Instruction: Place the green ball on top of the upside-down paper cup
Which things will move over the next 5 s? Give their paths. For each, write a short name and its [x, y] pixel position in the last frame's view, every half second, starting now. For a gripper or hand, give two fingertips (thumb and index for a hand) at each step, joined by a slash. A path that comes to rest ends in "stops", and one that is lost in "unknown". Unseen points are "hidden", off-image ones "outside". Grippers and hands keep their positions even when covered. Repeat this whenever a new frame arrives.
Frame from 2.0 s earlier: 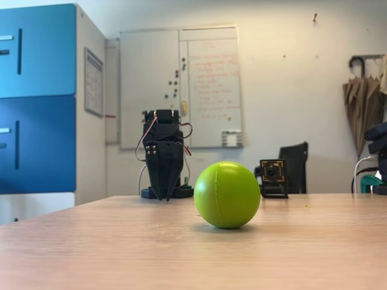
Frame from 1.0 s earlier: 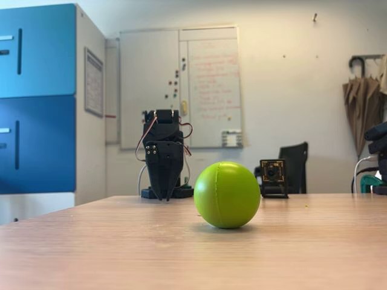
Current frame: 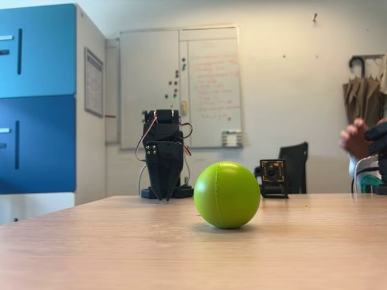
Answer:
green ball: [227, 195] [227, 195] [227, 195] [227, 195] [227, 195] [227, 195] [227, 195] [227, 195] [227, 189] [224, 161] [221, 133]
human hand: [381, 123]/[359, 122] [386, 126]/[380, 123] [386, 126]/[384, 127] [386, 88]/[385, 81] outside outside outside outside outside outside outside
gripper: [166, 201]/[165, 201] [166, 201]/[165, 201] [166, 201]/[166, 201] [171, 154]/[171, 154] [202, 136]/[196, 135] [261, 160]/[225, 161] [265, 162]/[208, 161] [258, 188]/[198, 188] [263, 206]/[226, 206] [264, 155]/[231, 148] [237, 71]/[213, 63]

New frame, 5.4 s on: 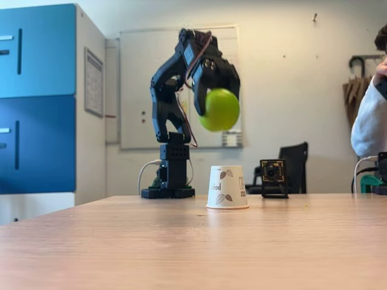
green ball: [219, 110] [225, 135] [227, 147] stops
human hand: [385, 79]/[386, 70] [384, 81]/[386, 73] [383, 83]/[386, 76] [383, 83]/[386, 77] [383, 83]/[386, 77] [383, 88]/[385, 77] [386, 106]/[383, 99] [386, 122]/[384, 119] [374, 149]/[368, 151] outside outside
gripper: [235, 118]/[213, 117] [243, 156]/[223, 157] [243, 156]/[220, 158] [247, 152]/[219, 154] [250, 144]/[220, 146] [251, 70]/[224, 59] [169, 77]/[155, 74] [157, 185]/[157, 185] [161, 201]/[161, 201] stops

